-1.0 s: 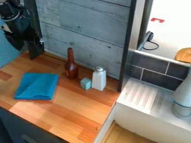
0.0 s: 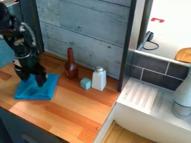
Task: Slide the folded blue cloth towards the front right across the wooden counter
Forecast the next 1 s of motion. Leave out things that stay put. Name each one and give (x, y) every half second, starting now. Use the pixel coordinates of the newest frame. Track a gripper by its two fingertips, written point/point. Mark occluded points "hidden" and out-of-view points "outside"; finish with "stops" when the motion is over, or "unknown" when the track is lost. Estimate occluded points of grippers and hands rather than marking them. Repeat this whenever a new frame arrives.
folded blue cloth: (37, 86) (38, 87) (43, 90)
black robot gripper: (25, 80)/(40, 87) (31, 88)/(46, 94) (37, 94)/(51, 101)

